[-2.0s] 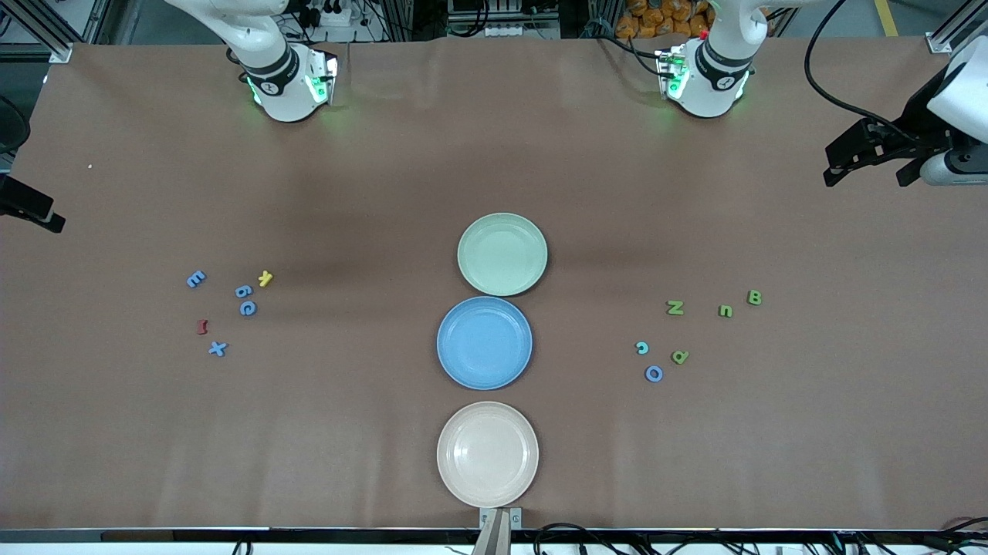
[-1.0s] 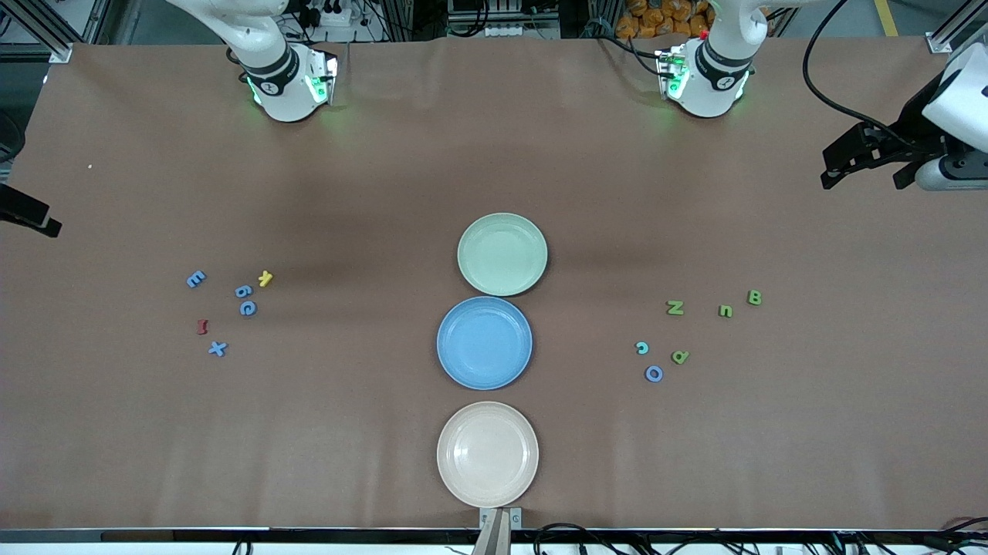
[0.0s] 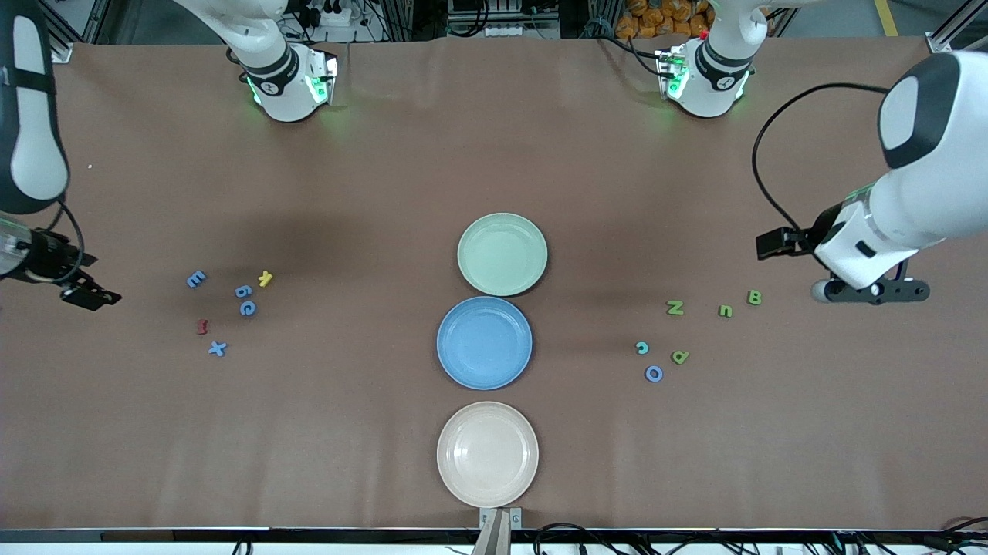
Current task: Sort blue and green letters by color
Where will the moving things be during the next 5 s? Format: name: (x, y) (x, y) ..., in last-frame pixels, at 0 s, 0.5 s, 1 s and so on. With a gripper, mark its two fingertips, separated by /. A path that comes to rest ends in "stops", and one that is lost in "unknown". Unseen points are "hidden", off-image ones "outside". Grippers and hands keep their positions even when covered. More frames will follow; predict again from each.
blue letter E: (196, 279) (196, 279) (196, 279) (196, 279) (196, 279) (196, 279) (196, 279) hidden hidden (366, 353) (427, 362)
robot's left gripper: (761, 256)/(816, 255) (729, 298)/(780, 300) (702, 319)/(751, 325) (692, 334)/(735, 350) (674, 340)/(712, 366) (674, 346)/(709, 374) (671, 349)/(709, 370) (669, 347)/(706, 369) (674, 347)/(711, 370) (672, 343)/(708, 366) (668, 342)/(705, 363)
robot's right gripper: (93, 264)/(116, 299) (151, 267)/(165, 302) (170, 268)/(183, 301) (180, 263)/(195, 294) (184, 263)/(200, 290) (191, 269)/(198, 282) (192, 273)/(198, 281) (182, 289)/(191, 294) (224, 319)/(236, 321) (325, 340)/(338, 339) (422, 361)/(434, 358)

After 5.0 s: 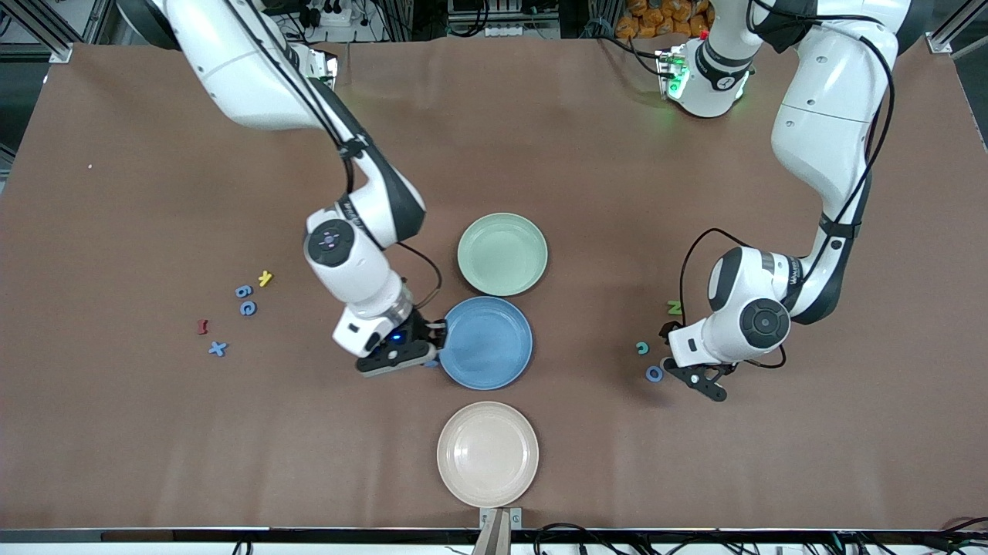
blue letter E: (432, 362) (477, 350) stops
robot's left gripper: (668, 342)/(705, 363) (674, 348)/(696, 361) (682, 355)/(685, 357) (683, 362)/(687, 364) (641, 352)/(645, 353) (560, 294)/(564, 295) (516, 255)/(522, 257) (513, 255)/(546, 259) (525, 260)/(565, 263) (568, 273)/(609, 273) (626, 303)/(668, 297)
robot's right gripper: (425, 361)/(438, 358) (466, 346)/(484, 342) (423, 355)/(466, 348) (323, 354)/(370, 349) (218, 355)/(267, 358) (165, 342)/(207, 355) (184, 332)/(220, 347) (194, 336)/(228, 352) (197, 341)/(230, 357) (205, 345)/(234, 360) (216, 351)/(228, 356)

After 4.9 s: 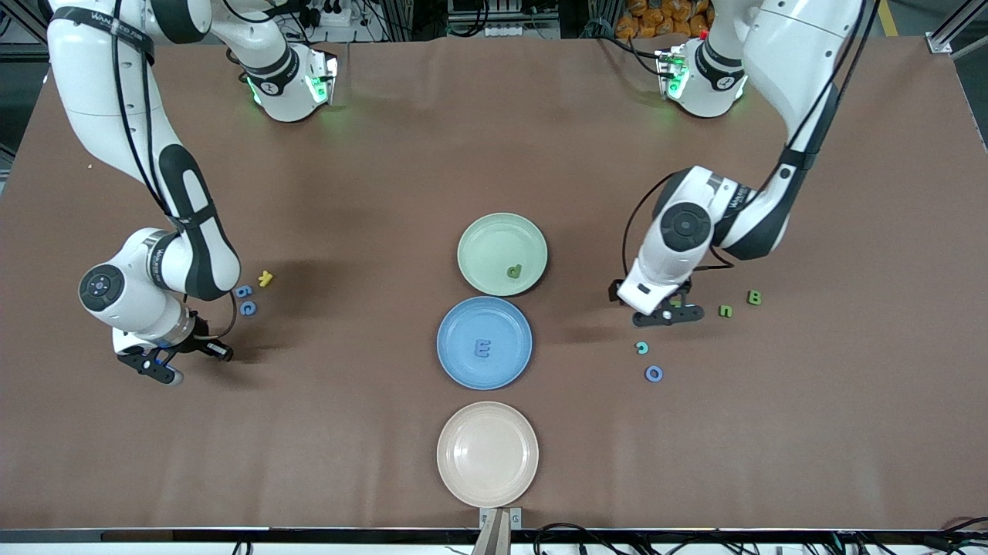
blue letter X: (218, 348) hidden hidden hidden hidden hidden hidden (491, 368) stops
robot's left gripper: (621, 301)/(662, 296) (660, 313)/(702, 306) (692, 316)/(735, 319) (697, 319)/(738, 328) (706, 309)/(746, 320) (703, 300)/(741, 312) (711, 305)/(731, 311) (707, 311)/(718, 314) (664, 308)/(675, 311) (581, 271)/(592, 272) (546, 241)/(557, 242)
robot's right gripper: (216, 351)/(228, 356) (221, 356)/(233, 362) (246, 374)/(258, 380) (323, 376)/(334, 384) (408, 363)/(421, 369) (466, 351)/(479, 357) (463, 340)/(496, 352) (401, 353)/(443, 356) (290, 357)/(333, 350) (227, 336)/(268, 324) (222, 323)/(262, 310)

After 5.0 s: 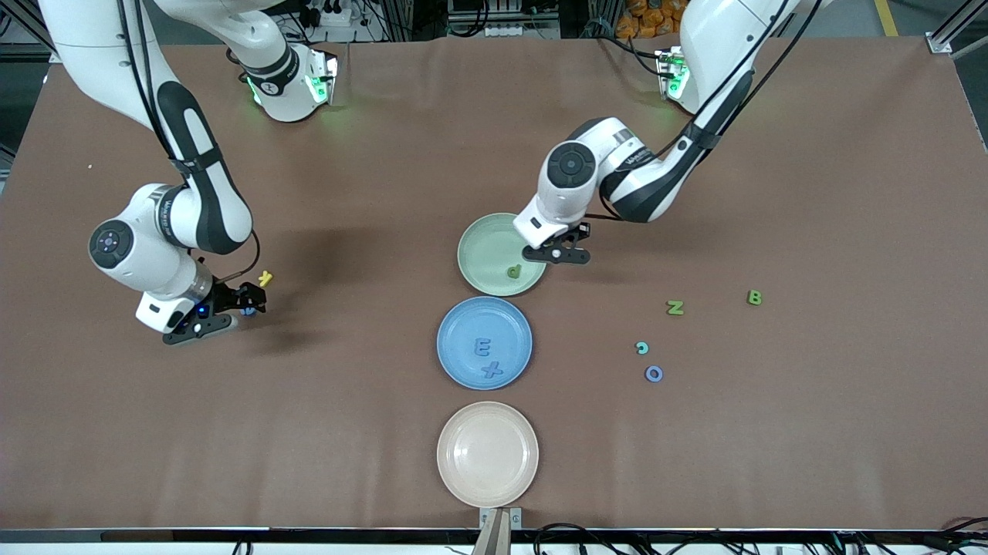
robot's left gripper: (545, 240)/(556, 241) (514, 226)/(531, 227) (534, 256)/(575, 253) (598, 296)/(640, 293) (627, 304)/(669, 304) (648, 305)/(688, 306) (655, 303)/(695, 305) (661, 303)/(700, 306) (669, 306)/(684, 307) (648, 305)/(663, 306) (587, 283)/(602, 284)
robot's right gripper: (222, 322)/(262, 309) (215, 315)/(254, 302) (217, 315)/(256, 303) (223, 315)/(256, 305) (233, 315)/(251, 310) (237, 319)/(252, 315) (264, 338)/(279, 338) (318, 352)/(333, 355) (385, 357)/(400, 359) (440, 344)/(456, 345) (467, 331)/(490, 331)

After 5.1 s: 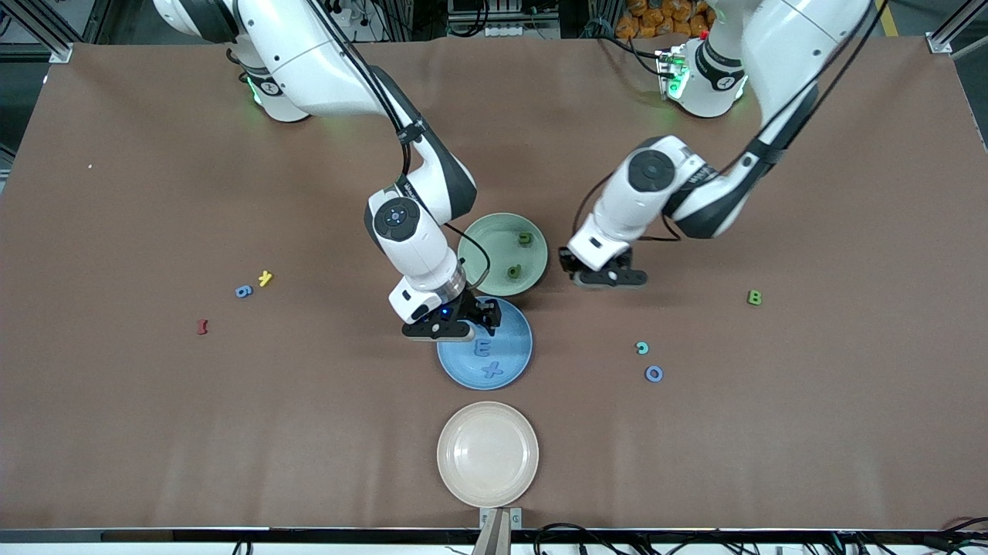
robot's left gripper: (571, 276)/(586, 276) (518, 247)/(533, 247) (496, 246)/(513, 246) (493, 255)/(529, 253) (514, 280)/(554, 274) (583, 313)/(624, 302) (658, 322)/(699, 311) (703, 314)/(746, 307) (729, 293)/(771, 294) (747, 285)/(788, 292) (745, 283)/(787, 292)
robot's right gripper: (462, 332)/(492, 332) (436, 344)/(477, 347) (371, 369)/(410, 380) (272, 378)/(304, 399) (203, 360)/(227, 388) (178, 329)/(184, 369) (195, 314)/(190, 357) (212, 301)/(208, 342) (227, 290)/(224, 328) (238, 283)/(236, 320) (244, 279)/(242, 315)

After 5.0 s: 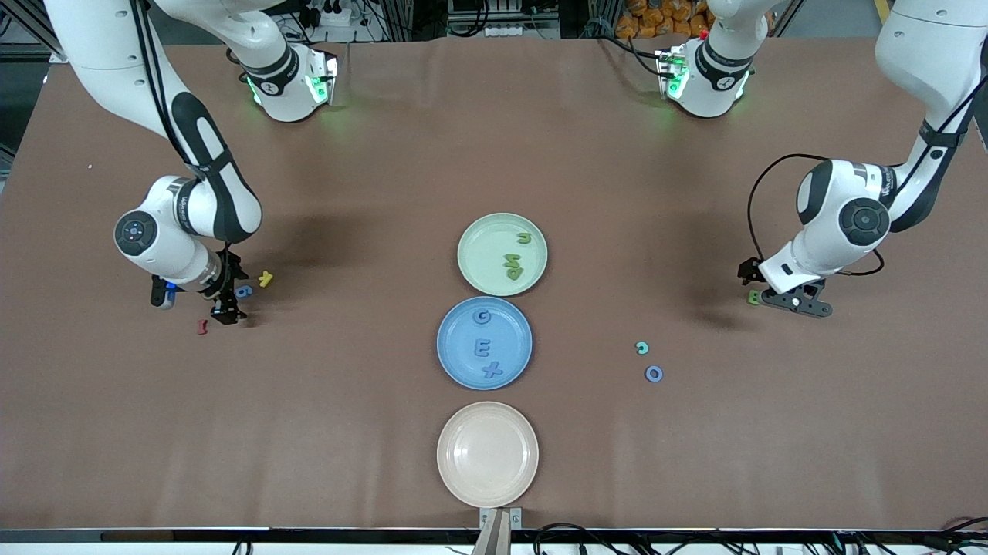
blue lowercase letter g: (244, 290) (245, 293) (245, 297) (245, 304) (258, 336) (312, 346) (370, 356) hidden (471, 340) stops
green letter B: (755, 298) (755, 298) (755, 298) (755, 298) (744, 313) (712, 317) (649, 313) (591, 296) hidden hidden (497, 259)
robot's left gripper: (746, 282)/(787, 292) (746, 282)/(786, 293) (738, 284)/(777, 296) (745, 292)/(766, 298) (746, 298)/(757, 301) (711, 321)/(723, 323) (638, 312)/(650, 313) (559, 290)/(570, 290) (501, 262)/(512, 262) (495, 264)/(523, 263) (527, 310)/(566, 302)
robot's right gripper: (244, 279)/(242, 315) (247, 289)/(246, 306) (249, 293)/(249, 303) (242, 303)/(245, 313) (244, 319)/(250, 327) (306, 341)/(316, 345) (397, 347)/(409, 348) (455, 332)/(466, 331) (460, 331)/(485, 328) (424, 346)/(467, 342) (300, 372)/(346, 366)

